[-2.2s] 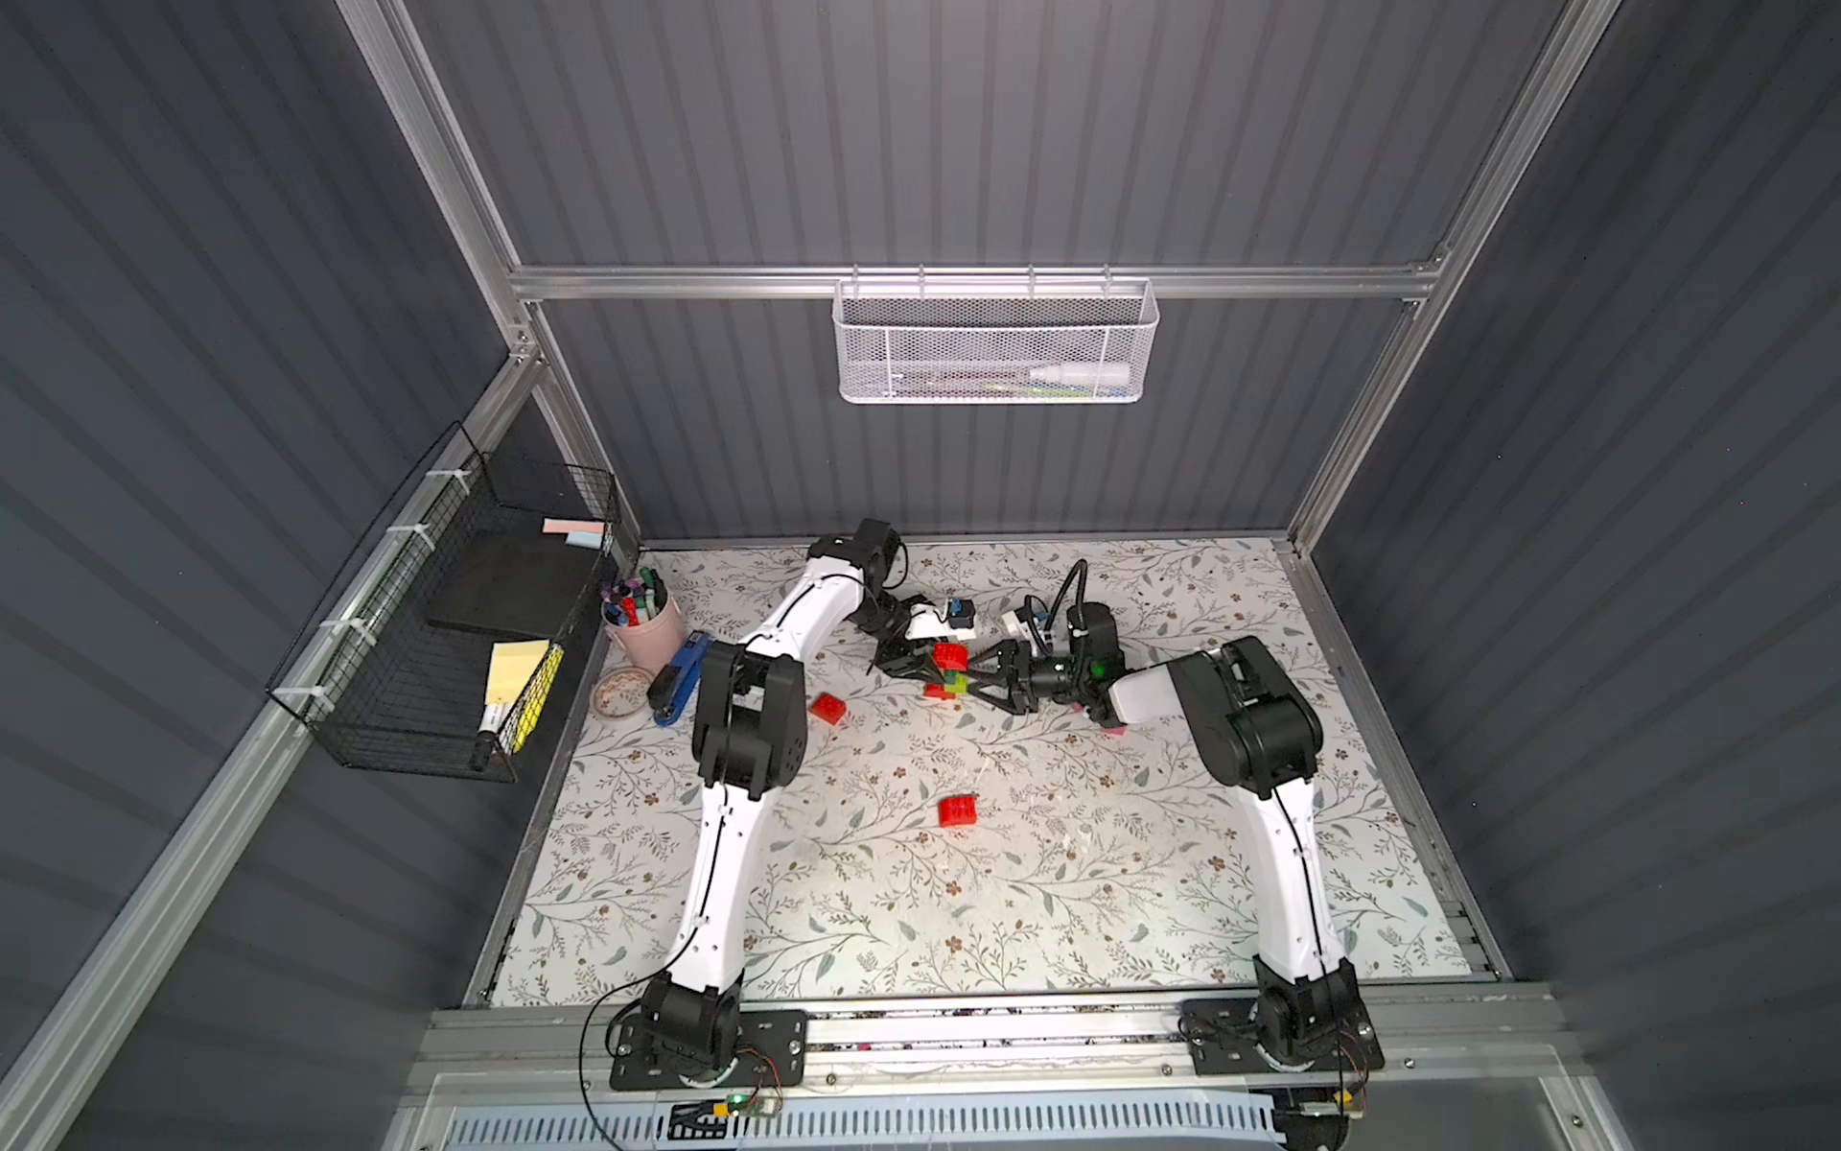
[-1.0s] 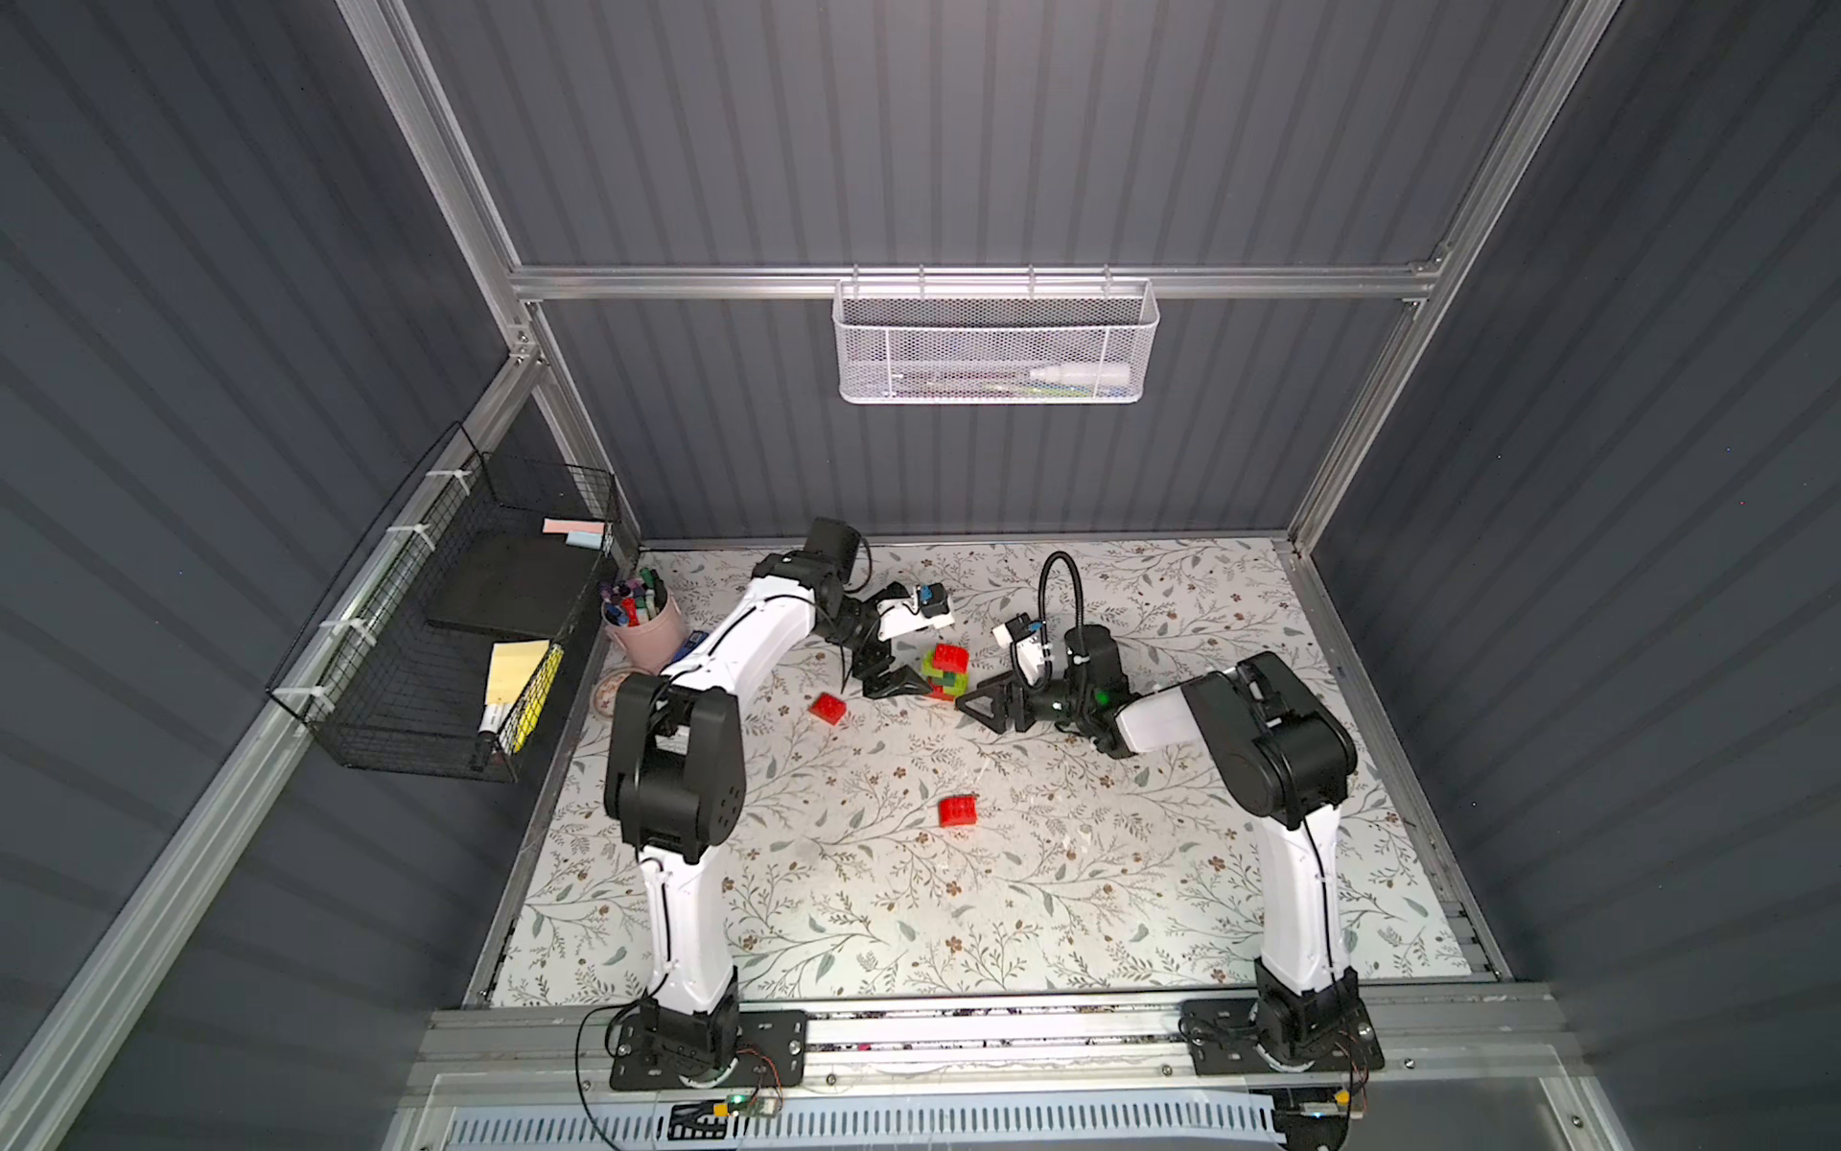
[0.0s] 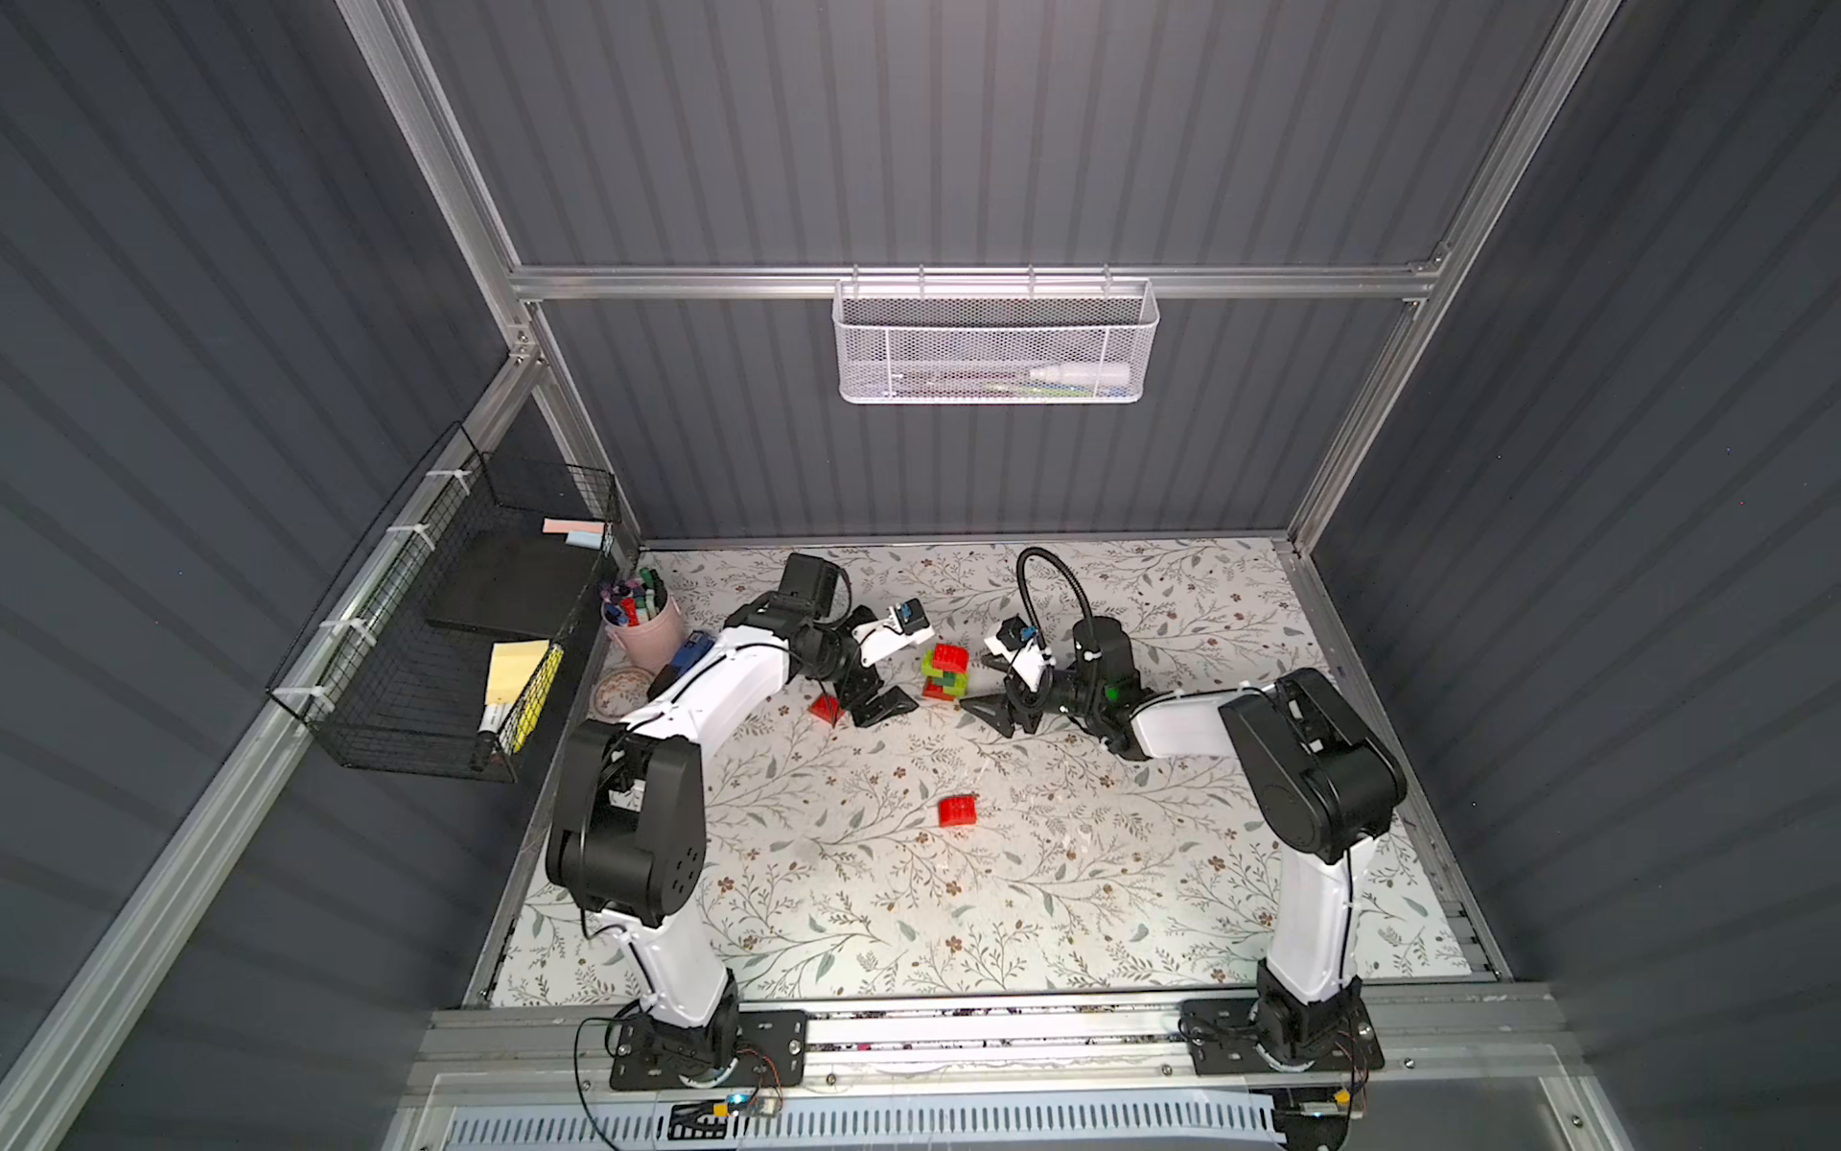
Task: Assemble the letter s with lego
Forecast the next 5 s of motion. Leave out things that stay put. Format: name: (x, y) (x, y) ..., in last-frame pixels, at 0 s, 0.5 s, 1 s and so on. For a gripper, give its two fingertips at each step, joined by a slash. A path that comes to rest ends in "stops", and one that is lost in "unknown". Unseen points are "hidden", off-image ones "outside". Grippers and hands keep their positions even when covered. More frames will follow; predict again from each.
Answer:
left gripper: (903, 714)/(918, 705) (895, 722)/(912, 711) (888, 737)/(905, 726) (884, 746)/(901, 737) stops

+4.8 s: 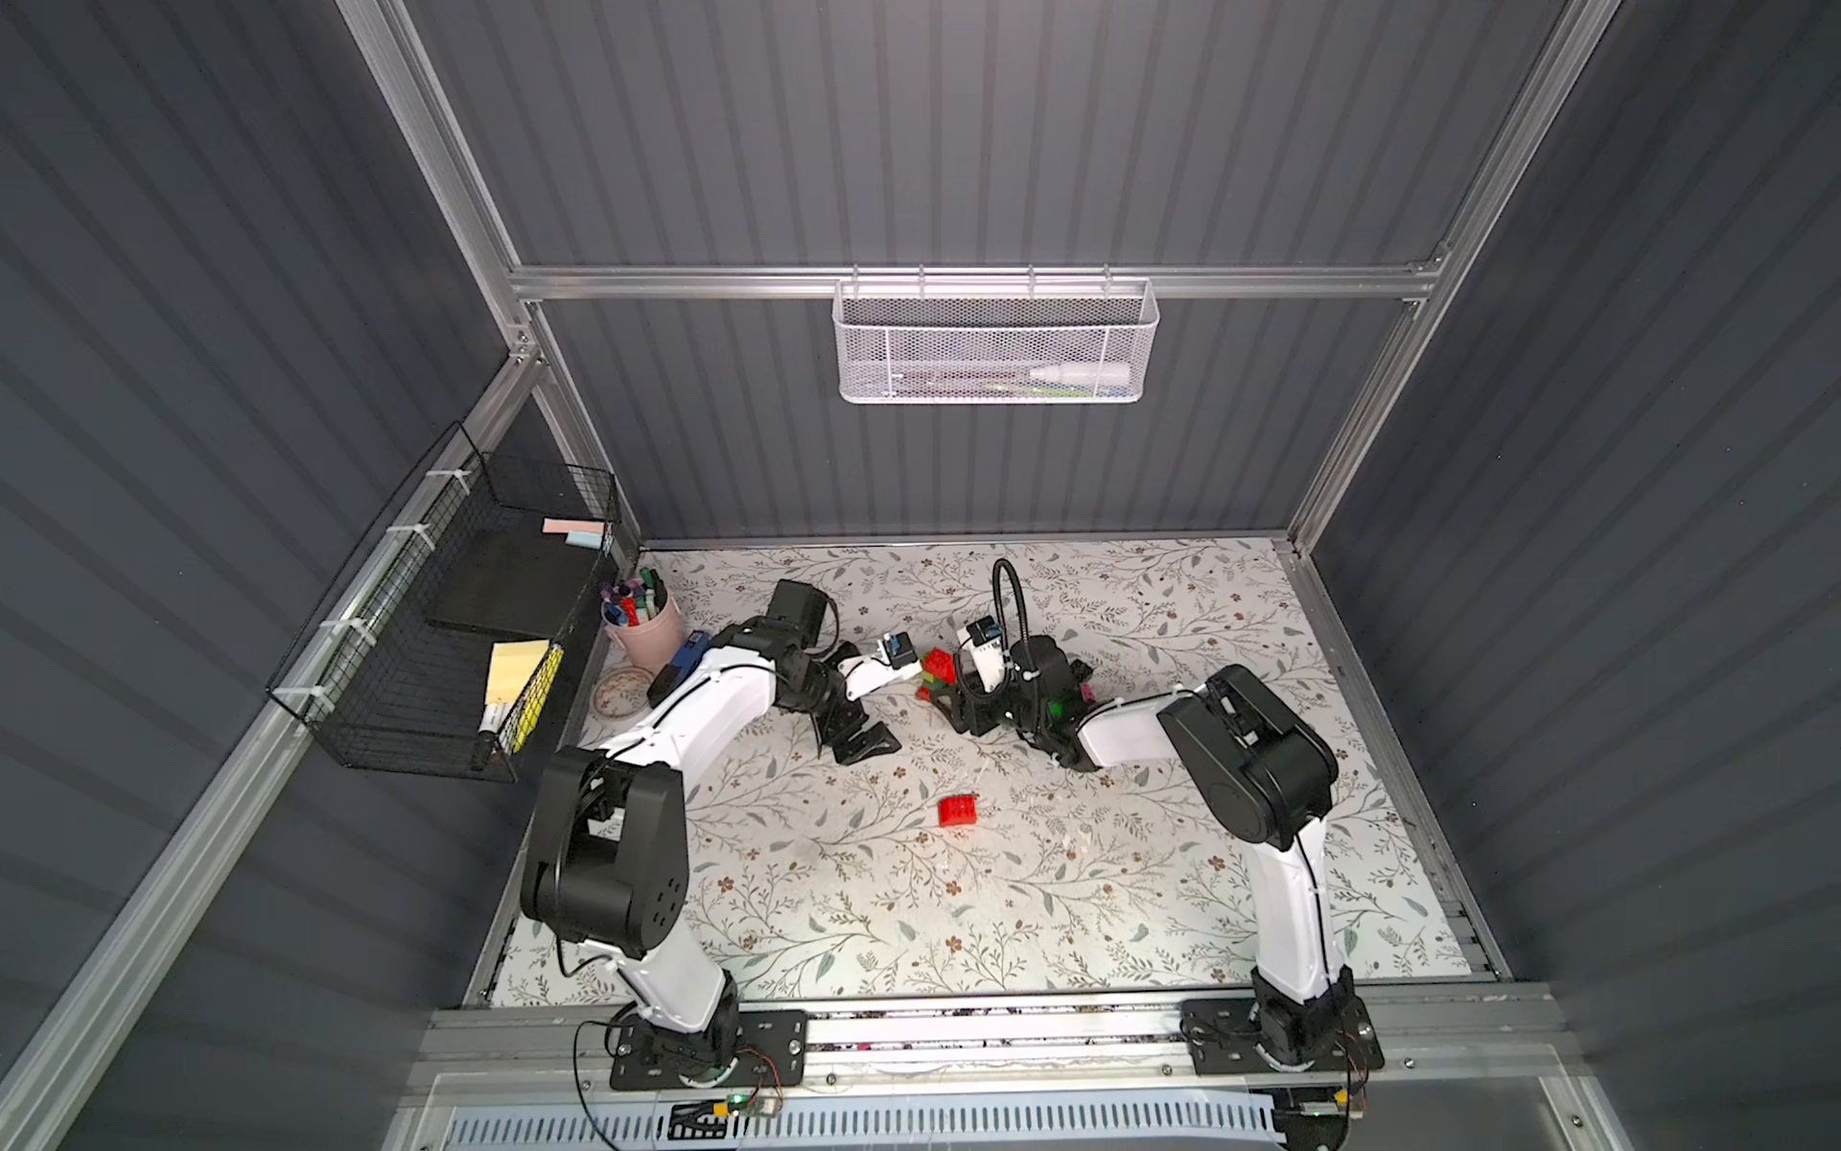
red and green lego assembly: (938, 679) (936, 679) (935, 679) (933, 677) (930, 674) (920, 664) (907, 667) stops
left gripper: (883, 754)/(900, 745) (885, 756)/(902, 747) (886, 757)/(903, 748) (886, 757)/(903, 748) (884, 750)/(901, 741) (879, 716)/(896, 705) (870, 704)/(887, 689) (864, 702)/(882, 683) stops
right gripper: (932, 699)/(955, 676) (932, 695)/(955, 672) (930, 696)/(953, 673) (931, 696)/(952, 673) (925, 687)/(950, 667) (912, 678)/(931, 655) (898, 680)/(915, 657) (887, 680)/(904, 656) (894, 674)/(908, 649) (908, 668)/(918, 642) (920, 657)/(928, 634)

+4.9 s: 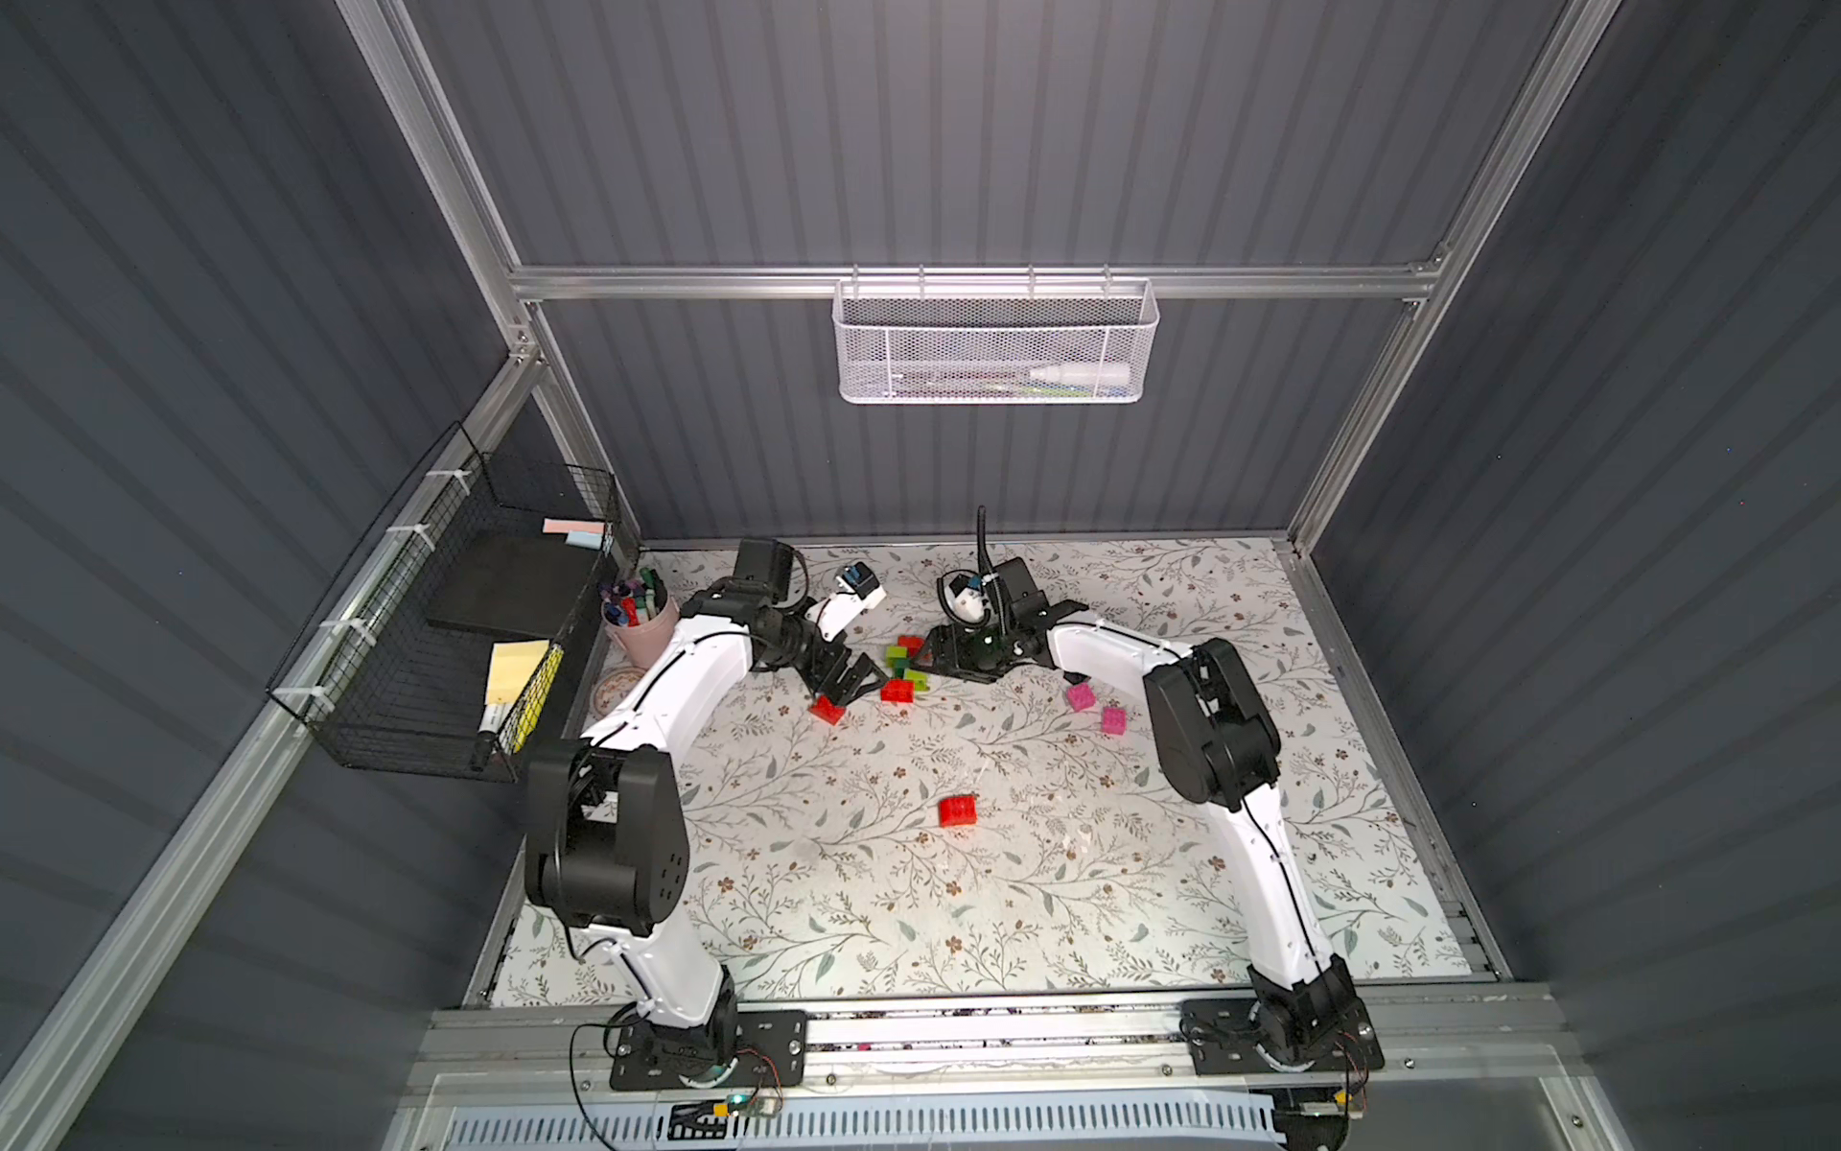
left gripper: (863, 696)/(883, 679) (864, 696)/(878, 674) (836, 716)/(860, 694) (803, 727)/(840, 711) (805, 727)/(840, 712) (808, 742)/(844, 725) (895, 772)/(929, 755) (952, 774)/(985, 758) (968, 768)/(1001, 752) (981, 764)/(1016, 747) (997, 759)/(1031, 741)
right gripper: (915, 665)/(923, 639) (969, 651)/(979, 633) (1008, 663)/(1021, 646) (1020, 676)/(1035, 658) (1019, 682)/(1033, 665) (1028, 679)/(1042, 662) (1053, 674)/(1069, 657) (1069, 682)/(1086, 664) (1084, 691)/(1101, 672) (1097, 692)/(1114, 675) (1105, 693)/(1122, 676)

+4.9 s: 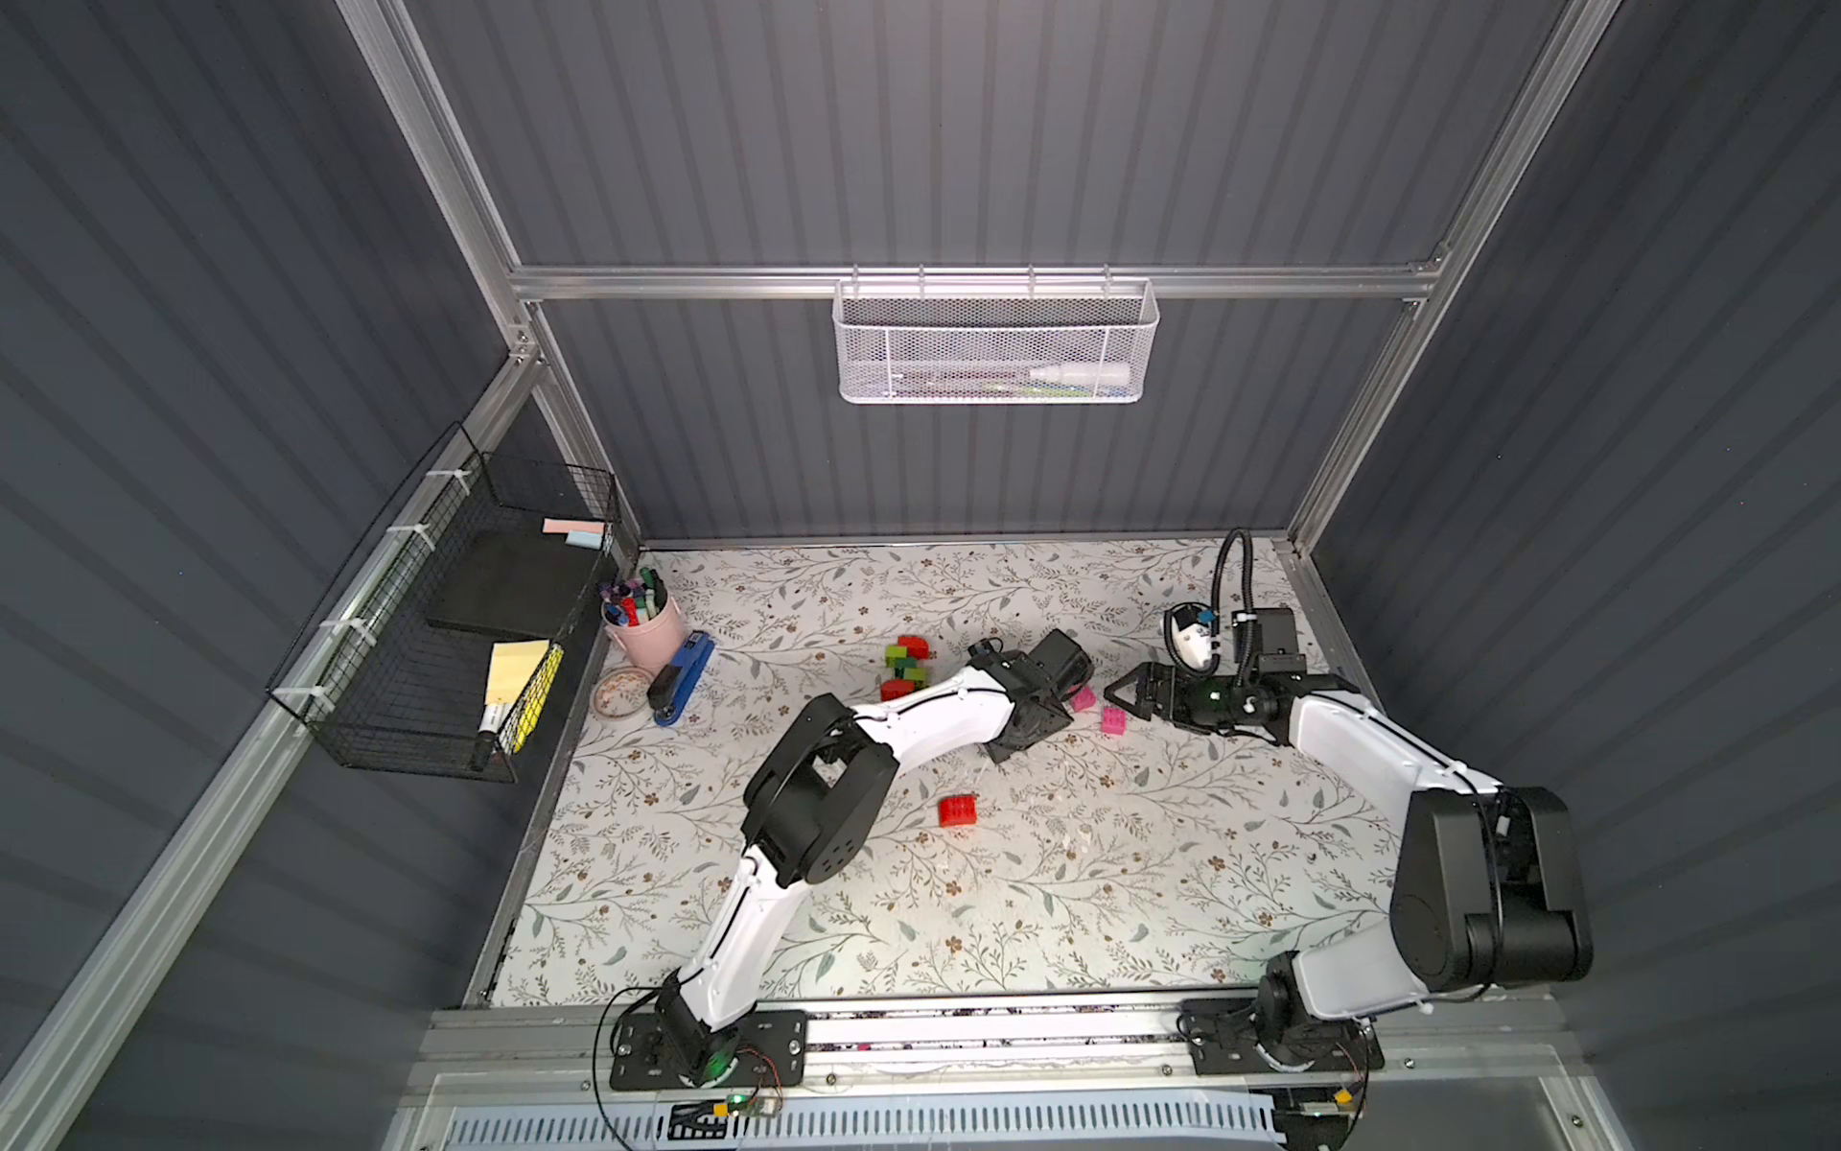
left gripper: (995, 760)/(1030, 742) (1002, 757)/(1037, 738) (985, 727)/(1006, 702) (967, 687)/(961, 649) (959, 686)/(948, 648) (956, 690)/(942, 653) (944, 693)/(929, 659) stops
right gripper: (1105, 693)/(1122, 676) (1105, 693)/(1122, 676) (1093, 697)/(1114, 684) (1074, 704)/(1101, 697) (1068, 703)/(1097, 699) (1063, 704)/(1096, 702) (1033, 705)/(1064, 708) (1013, 719)/(1047, 728) (1010, 719)/(1044, 728) stops

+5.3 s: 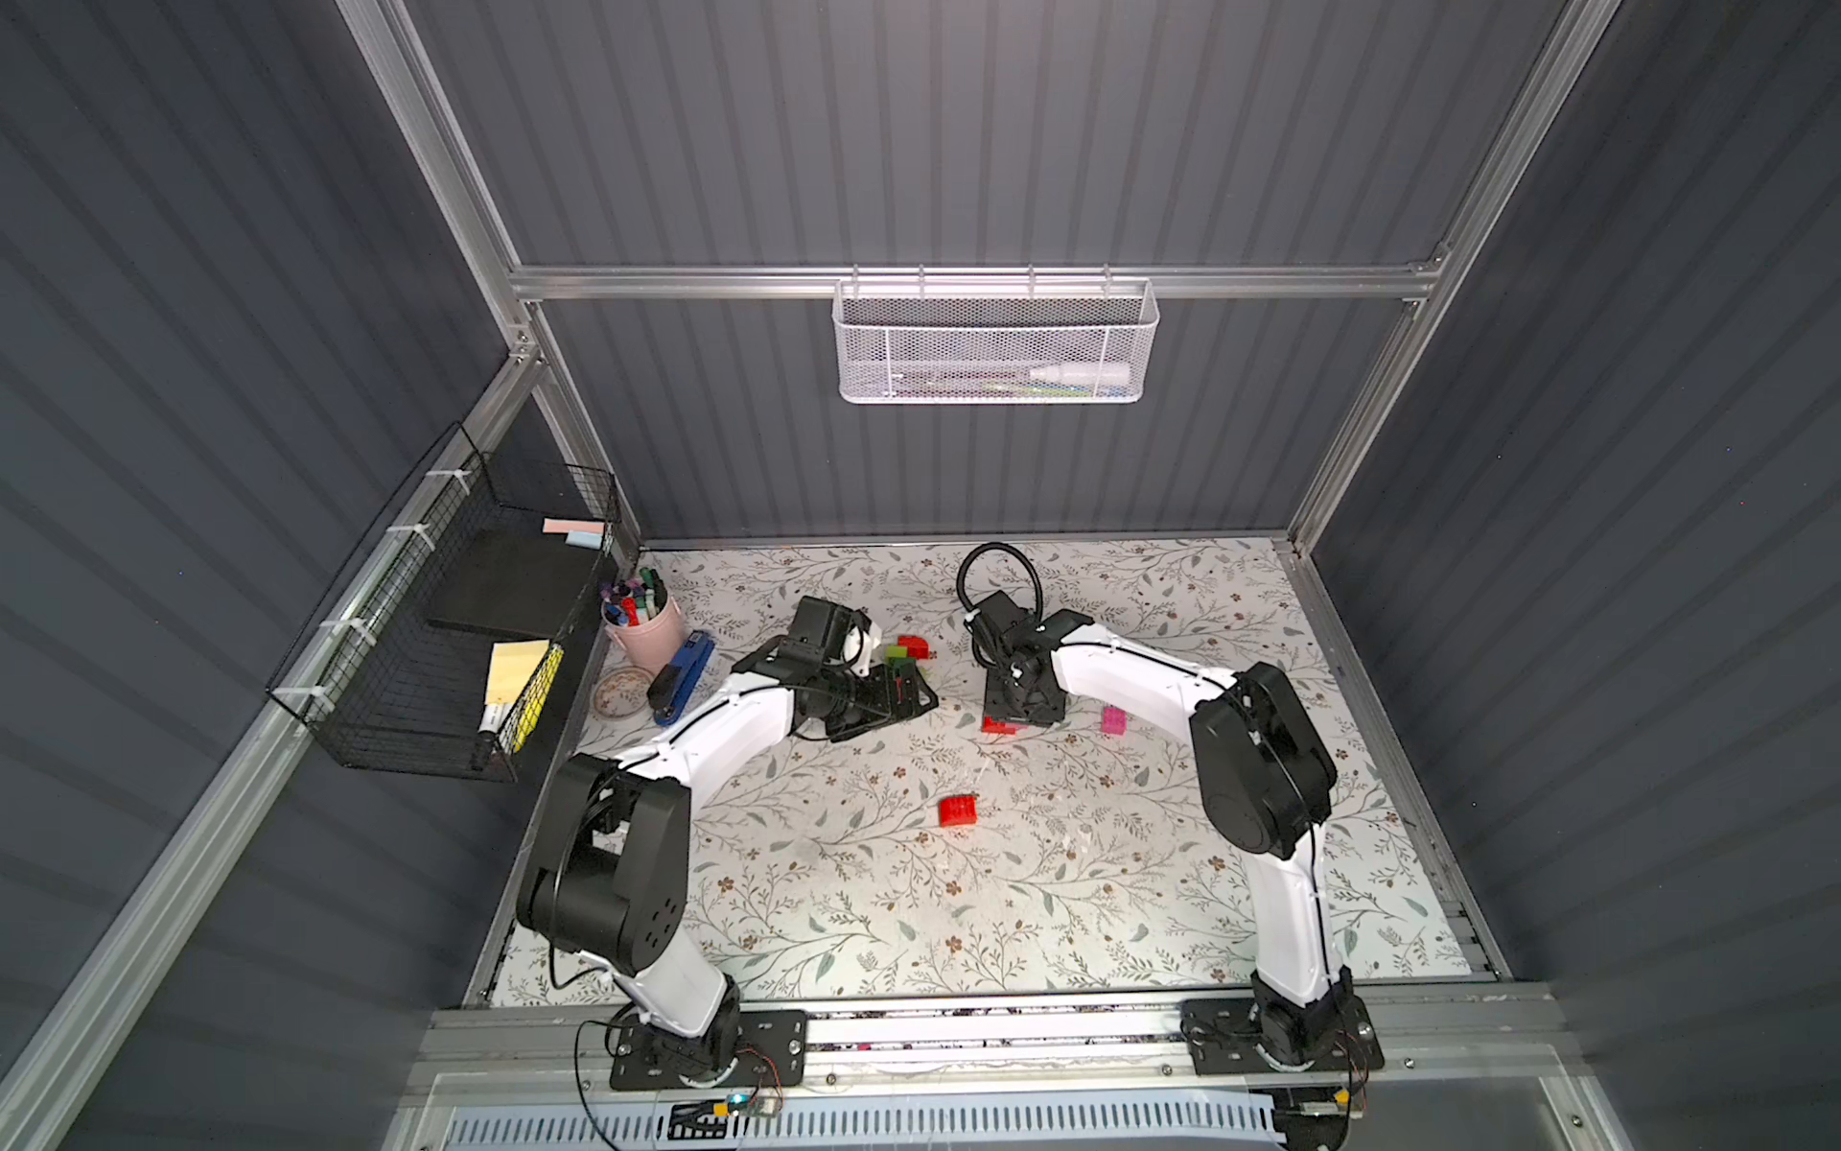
pink lego brick: (1113, 719) (1113, 719) (1113, 719) (1113, 719) (1113, 720) (1113, 723) (1104, 722) (1059, 708) (1019, 702) (1007, 702) (1004, 702)
left gripper: (938, 702)/(918, 665) (938, 702)/(918, 665) (944, 696)/(923, 662) (961, 698)/(939, 663) (975, 700)/(952, 665) (977, 701)/(952, 665) (977, 702)/(951, 665) (969, 702)/(946, 665) stops
right gripper: (992, 719)/(1033, 722) (990, 711)/(1033, 711) (1082, 691)/(1122, 699) (1090, 707)/(1128, 714) (1096, 719)/(1133, 725) (1096, 719)/(1132, 723) (1087, 716)/(1122, 719) (1044, 700)/(1077, 705) (1003, 695)/(1037, 699) (990, 696)/(1025, 699) (987, 699)/(1022, 702)

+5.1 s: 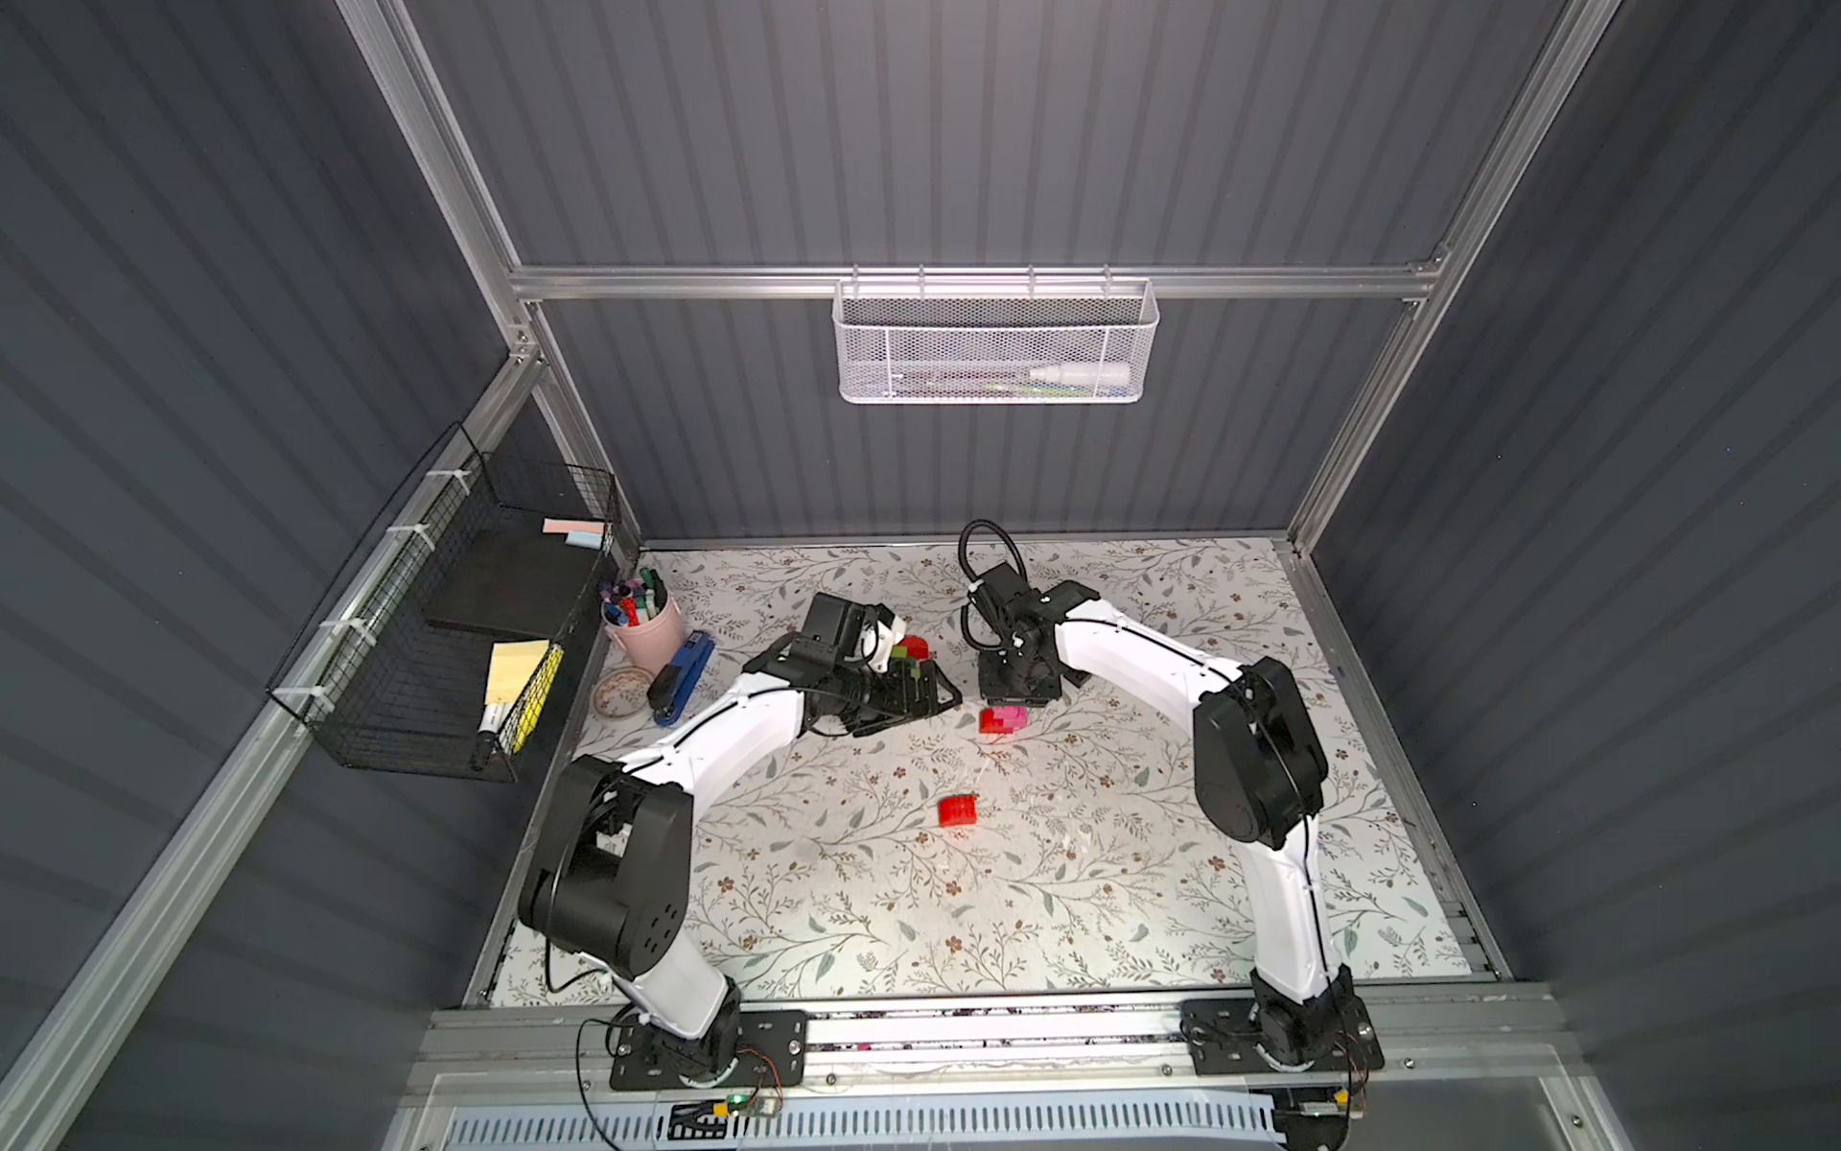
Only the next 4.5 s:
black lego brick: (1079, 670) (1079, 670) (1079, 670) (1079, 670) (1079, 670) hidden hidden hidden hidden (995, 768)
left gripper: (961, 699)/(935, 662) (961, 702)/(935, 665) (961, 705)/(935, 667) (961, 705)/(935, 668) (961, 705)/(935, 668) (961, 707)/(935, 670) (961, 708)/(935, 670) (954, 716)/(932, 678) (943, 729)/(926, 692) (932, 742)/(920, 705)
right gripper: (987, 699)/(1021, 702) (984, 699)/(1021, 702) (981, 702)/(1021, 705) (979, 696)/(1021, 697) (1013, 676)/(1050, 676) (1054, 680)/(1083, 676) (1068, 680)/(1093, 673) (1048, 699)/(1072, 694) (1016, 732)/(1041, 732) (984, 765)/(1010, 771)

